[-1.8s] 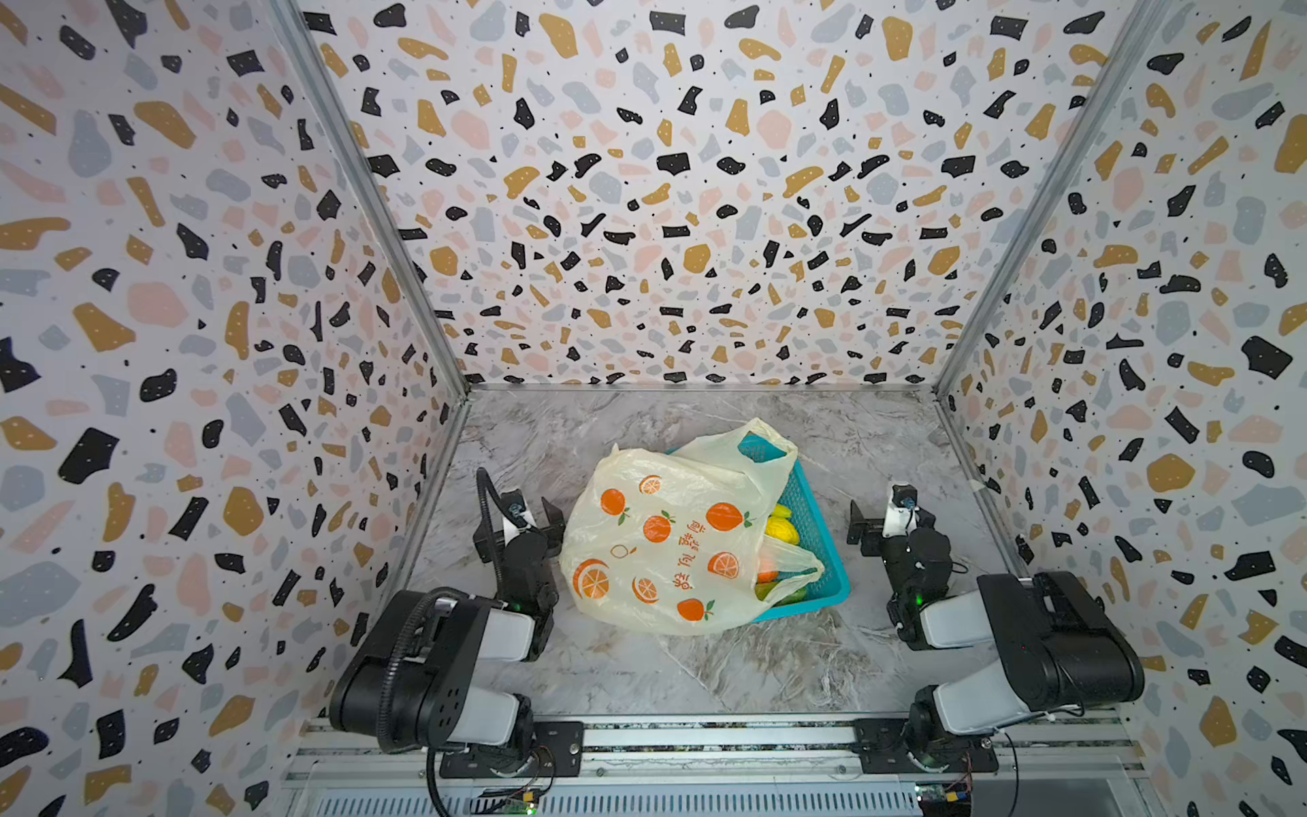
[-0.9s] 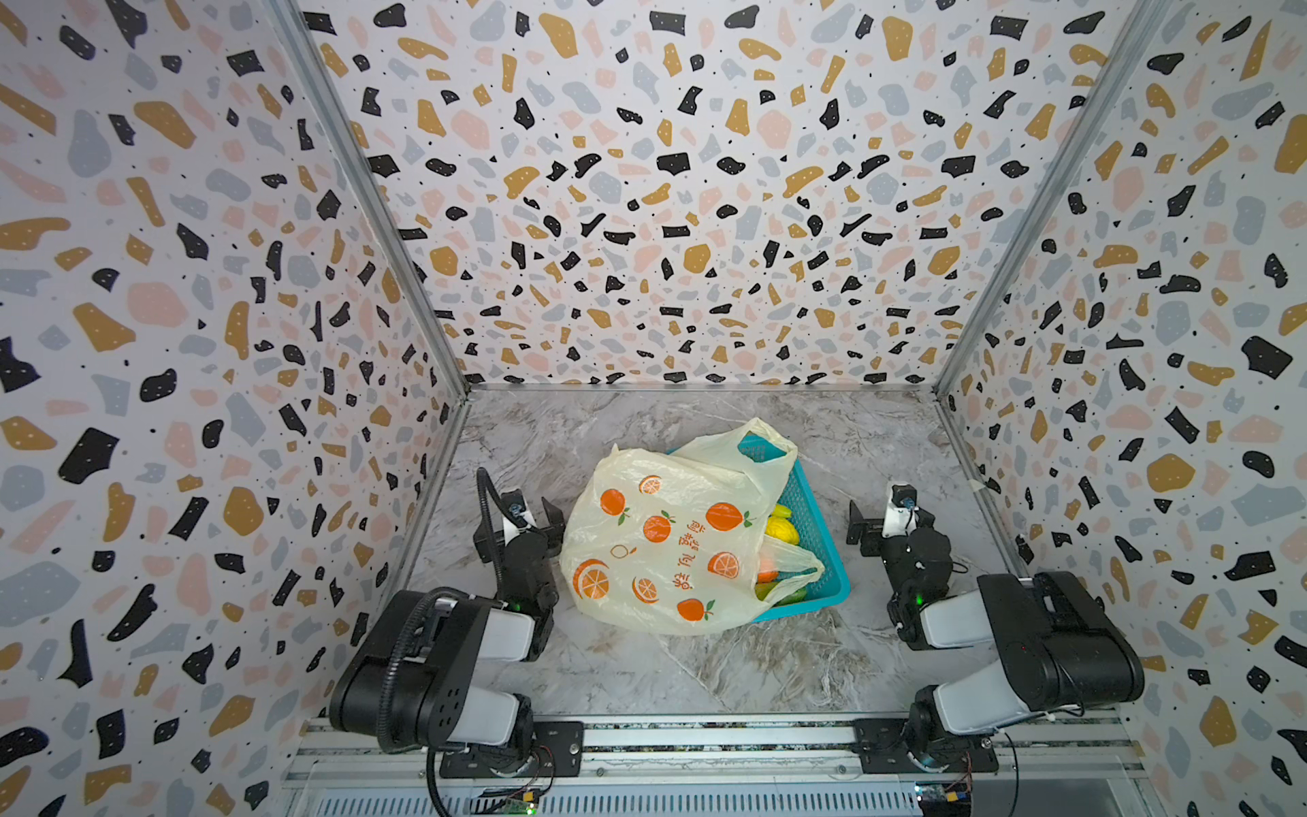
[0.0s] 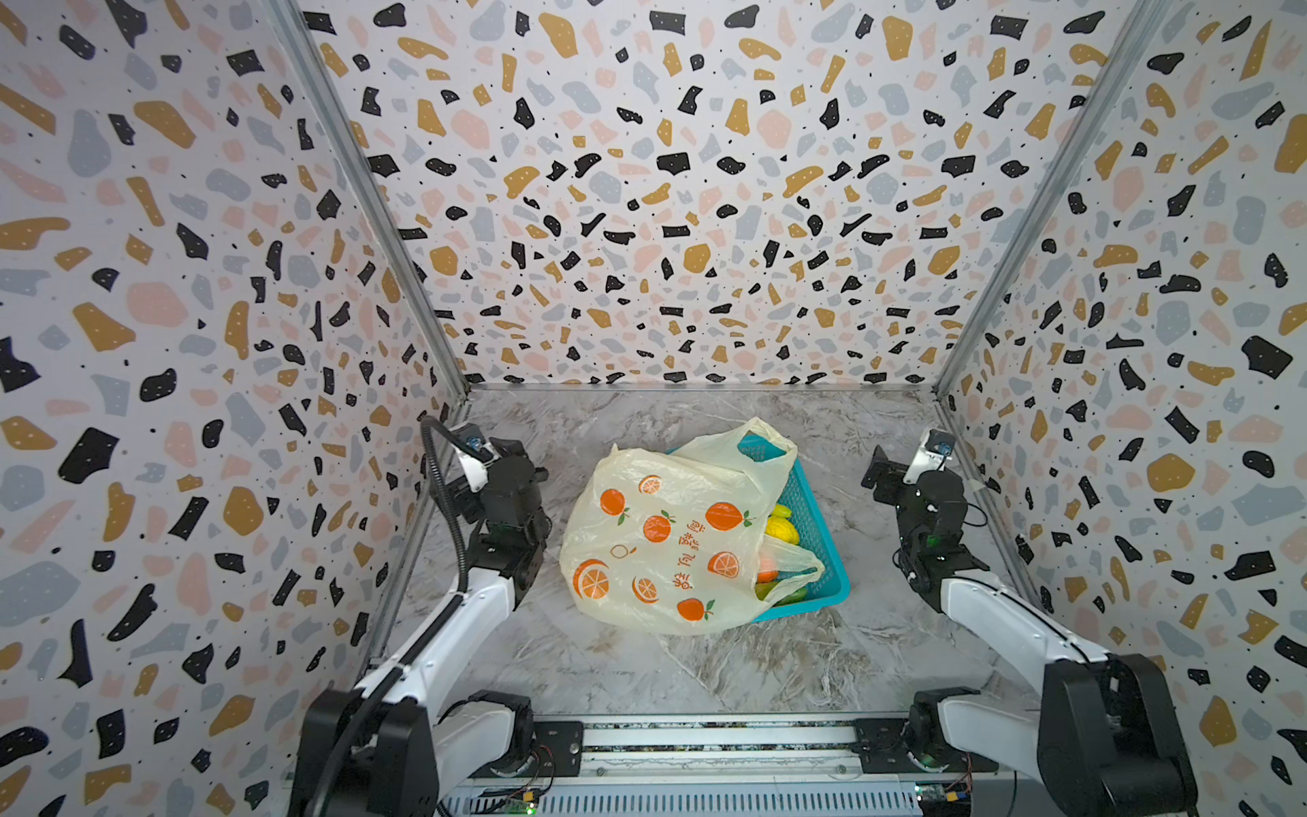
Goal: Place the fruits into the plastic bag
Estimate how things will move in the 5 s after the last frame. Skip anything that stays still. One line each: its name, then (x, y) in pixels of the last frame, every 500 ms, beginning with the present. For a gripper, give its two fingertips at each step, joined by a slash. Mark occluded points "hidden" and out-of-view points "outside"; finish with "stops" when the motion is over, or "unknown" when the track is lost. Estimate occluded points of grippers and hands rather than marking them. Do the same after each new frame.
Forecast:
plastic bag with orange print: (676, 537) (676, 534) (676, 531) (680, 523) (676, 523) (673, 535) (665, 545) (658, 551) (653, 559) (651, 567) (651, 571)
large orange: (768, 572) hidden hidden hidden (764, 570) (764, 570) (764, 570) (764, 570) hidden (770, 535) (753, 523)
left gripper: (482, 453)/(537, 462) (628, 493)/(696, 502) (733, 520)/(810, 533) (734, 509)/(792, 506) (719, 486)/(747, 482) (659, 477)/(673, 481) (620, 479)/(629, 485) (611, 486)/(619, 492) (617, 493)/(624, 499) (623, 500)/(629, 506) (628, 503)/(634, 510)
right gripper: (876, 449)/(923, 458) (867, 478)/(895, 468) (857, 499)/(872, 476) (854, 501)/(866, 477) (845, 504)/(856, 480) (800, 503)/(800, 471) (774, 521)/(773, 487) (762, 543)/(764, 510) (753, 568)/(755, 536) (757, 564)/(758, 535) (746, 542)/(748, 516)

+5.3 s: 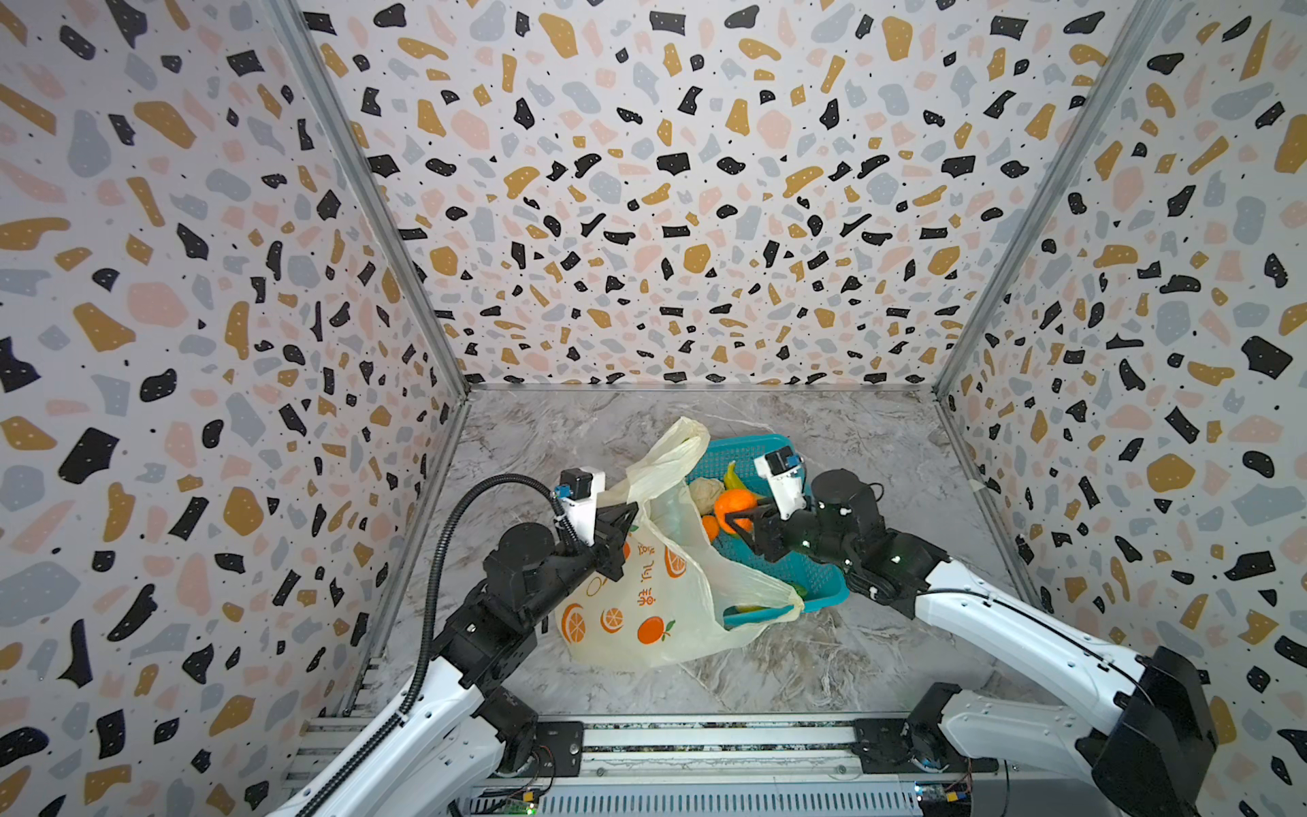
yellow lemon: hidden hidden hidden (778, 535) (777, 536) (773, 533) (769, 509) (689, 545) hidden hidden hidden
right gripper: (731, 531)/(735, 507) (681, 571)/(678, 548) (696, 566)/(692, 539) (751, 527)/(748, 498) (757, 546)/(758, 516) (756, 544)/(759, 516) (759, 526)/(763, 503) (685, 565)/(685, 543) (660, 588)/(658, 563) (702, 568)/(698, 540) (743, 530)/(740, 502)

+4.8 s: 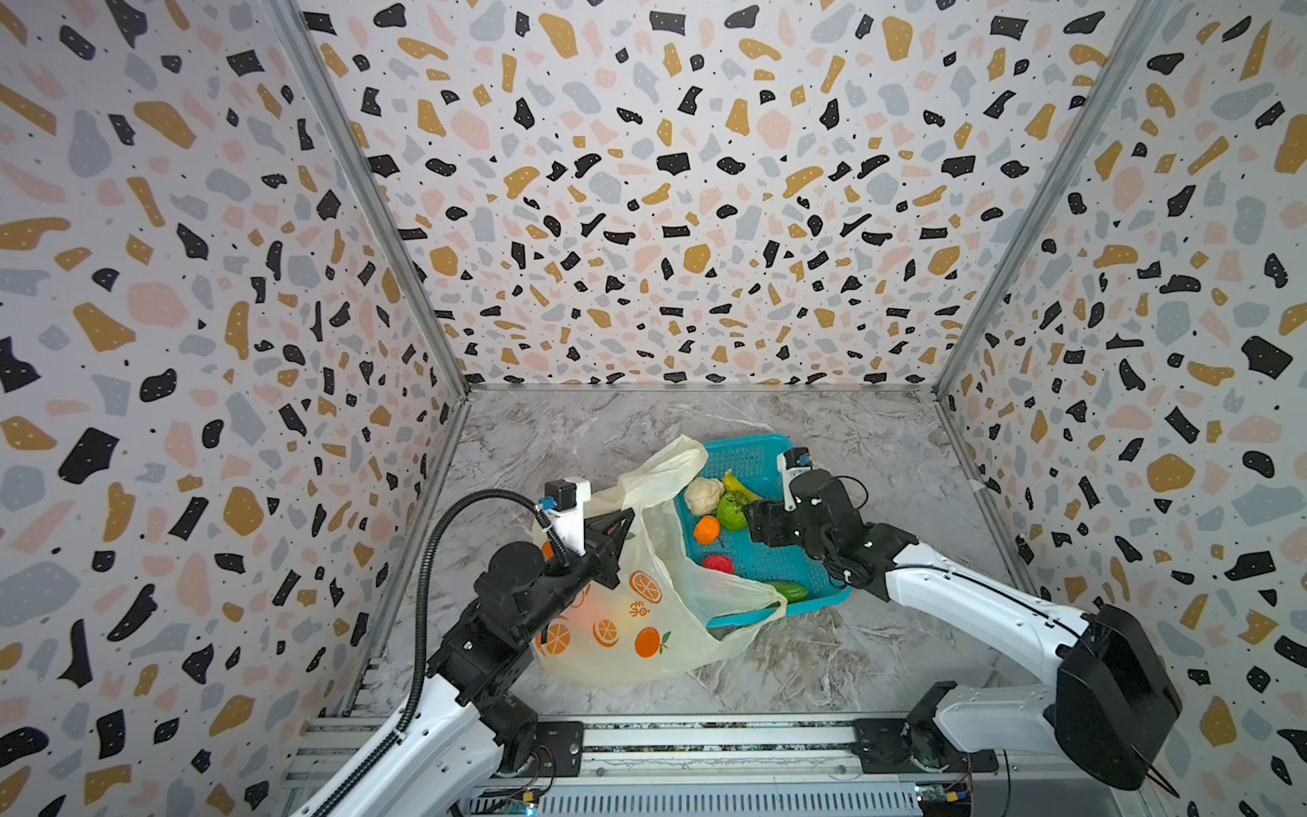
round green fruit: (733, 513) (733, 513) (739, 517) (756, 525) (722, 533) (695, 569) hidden hidden hidden hidden hidden
right gripper: (749, 537)/(745, 509) (735, 521)/(733, 493) (735, 531)/(733, 503) (749, 539)/(747, 515) (721, 546)/(722, 525) (690, 582)/(689, 560) (686, 598)/(680, 571) (705, 581)/(699, 552) (729, 556)/(723, 527) (735, 531)/(732, 508) (740, 517)/(739, 497)

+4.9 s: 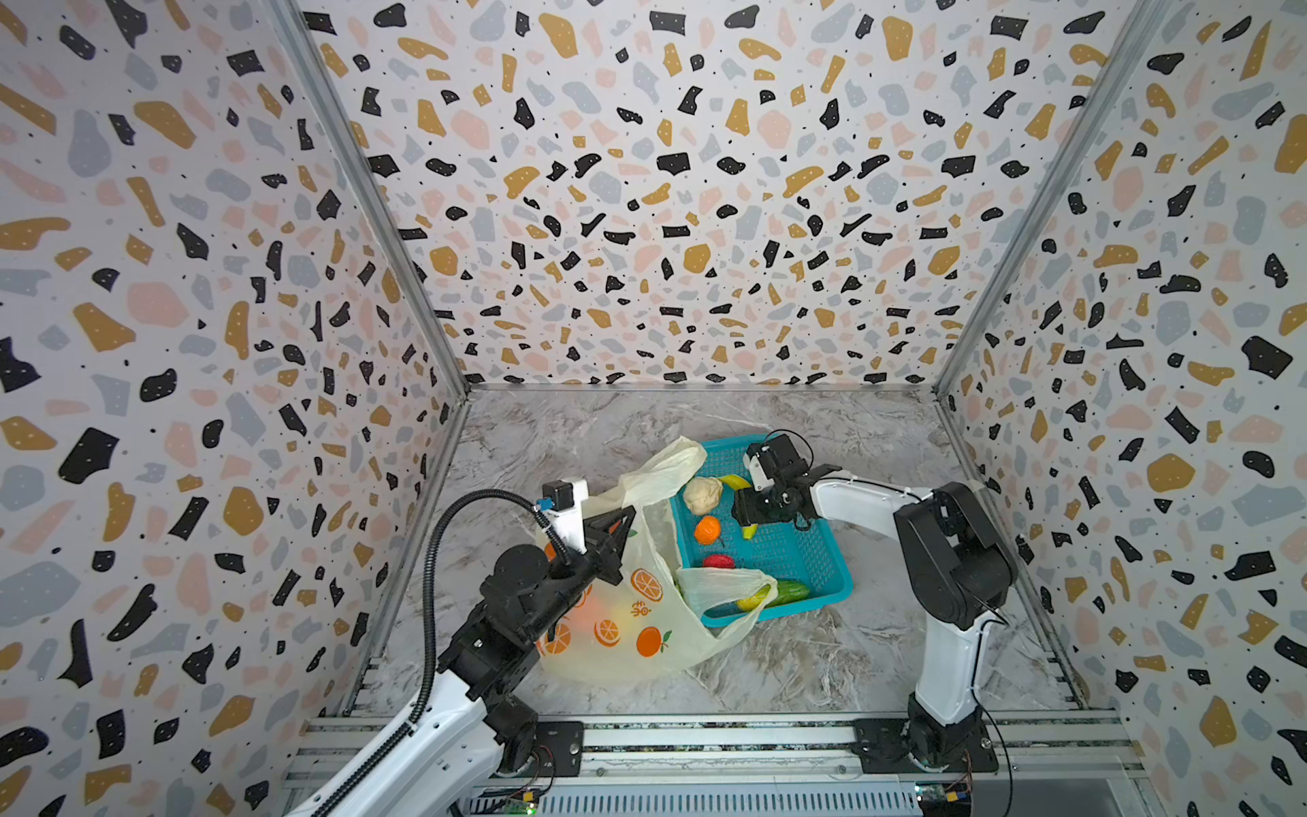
right gripper: (737, 517)/(737, 496) (750, 519)/(747, 500) (757, 523)/(753, 504) (743, 531)/(739, 515) (694, 564)/(689, 547) (668, 583)/(660, 564) (692, 566)/(676, 541) (728, 572)/(714, 546) (742, 584)/(731, 557) (729, 594)/(719, 568) (722, 582)/(716, 560)

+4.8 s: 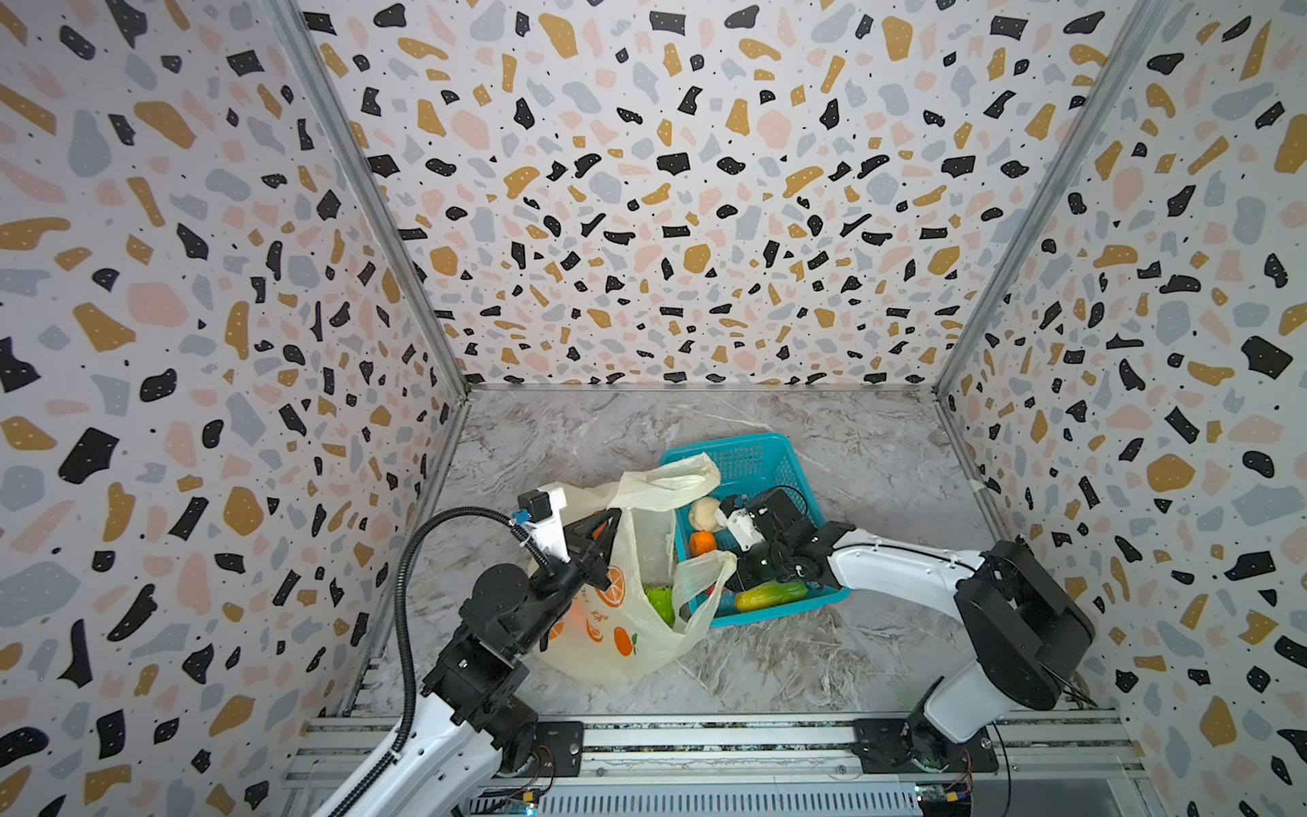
red fruit: (721, 580) (712, 555) (705, 537) hidden hidden hidden hidden hidden hidden hidden hidden
small orange: (703, 543) hidden hidden hidden hidden (711, 549) (711, 549) (709, 549) (707, 542) (694, 540) (658, 584)
right gripper: (725, 590)/(717, 568) (718, 569)/(714, 549) (699, 563)/(697, 544) (660, 593)/(651, 571) (680, 593)/(664, 565) (726, 555)/(713, 529) (713, 564)/(707, 537) (703, 559)/(701, 540) (706, 553)/(704, 535) (695, 552)/(691, 535) (665, 590)/(659, 569)

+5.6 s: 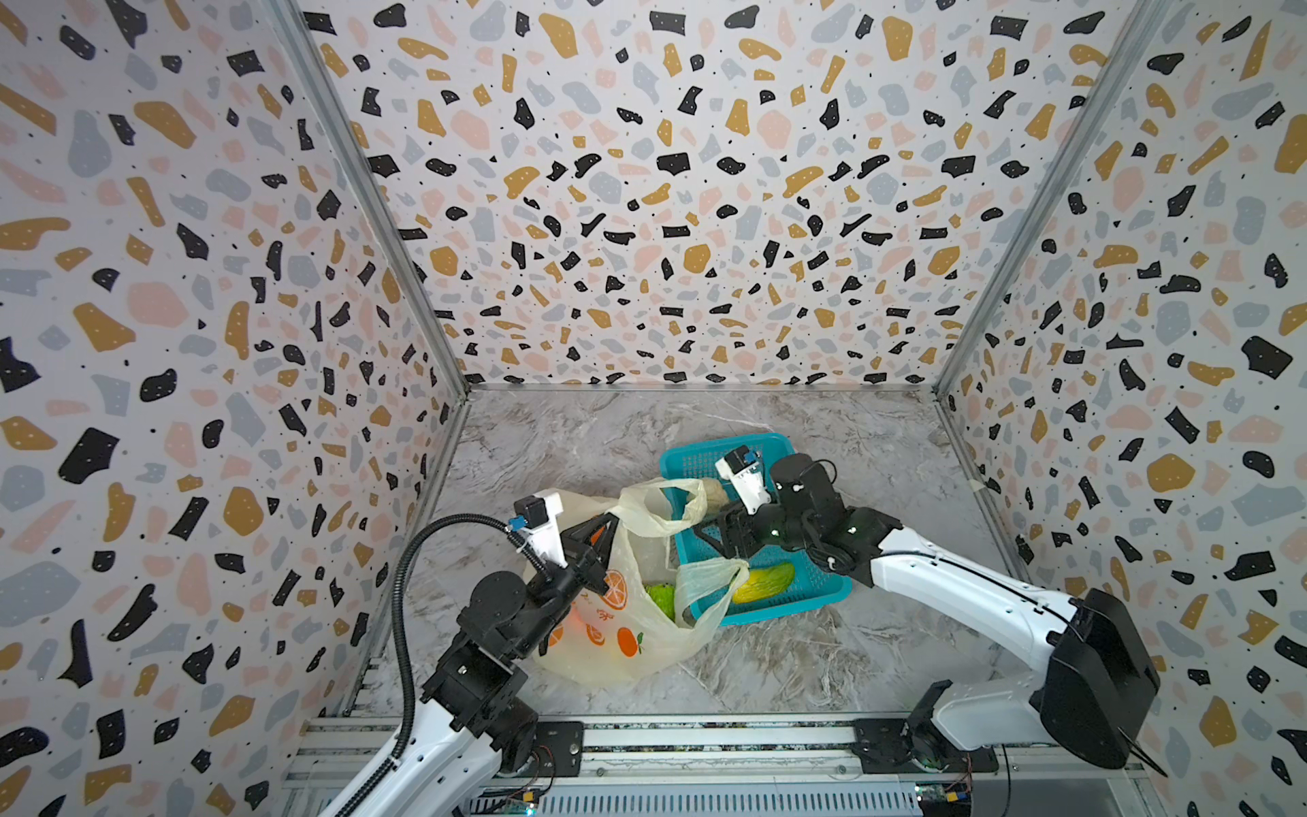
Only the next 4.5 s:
yellow-green mango: (762, 584) (762, 584) (764, 592) (760, 594) (758, 592) (760, 585) (751, 560) (697, 545) hidden hidden
right gripper: (711, 551)/(694, 529) (747, 566)/(743, 535) (760, 592)/(752, 564) (747, 594)/(739, 566) (743, 600)/(731, 574) (750, 600)/(740, 576) (744, 574)/(745, 551) (693, 563)/(701, 542) (655, 590)/(652, 569) (664, 617)/(643, 590)

